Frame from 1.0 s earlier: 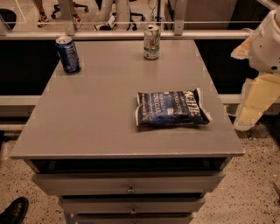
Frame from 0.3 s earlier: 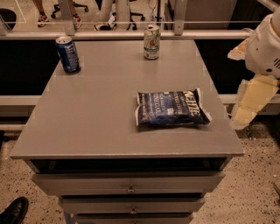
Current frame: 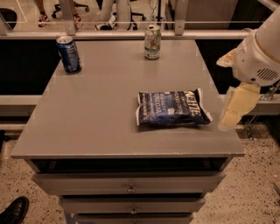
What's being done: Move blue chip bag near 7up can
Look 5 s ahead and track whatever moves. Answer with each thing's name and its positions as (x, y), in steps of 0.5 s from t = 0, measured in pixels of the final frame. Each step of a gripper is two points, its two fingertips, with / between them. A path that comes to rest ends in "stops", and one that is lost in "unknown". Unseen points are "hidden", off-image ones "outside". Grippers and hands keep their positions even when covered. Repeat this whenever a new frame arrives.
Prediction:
blue chip bag: (172, 108) (172, 108) (172, 107) (171, 106) (171, 104) (172, 102) (174, 91) (173, 85) (172, 79) (171, 66) (165, 65)
robot gripper: (217, 63)/(223, 129) (205, 73)/(208, 132) (199, 81)/(199, 127) (195, 89)/(194, 117) (192, 97)/(189, 107) (194, 91)/(191, 100) (199, 79)/(196, 88) (196, 74)/(193, 83) (194, 69)/(191, 77) (190, 56)/(188, 64) (183, 53)/(182, 61)

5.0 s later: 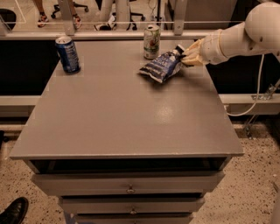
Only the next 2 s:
blue chip bag: (165, 65) (161, 61) stops
robot gripper: (183, 53)/(182, 61) (178, 53)/(176, 60) (177, 51)/(175, 58) (176, 42)/(176, 65) (180, 25)/(182, 73)

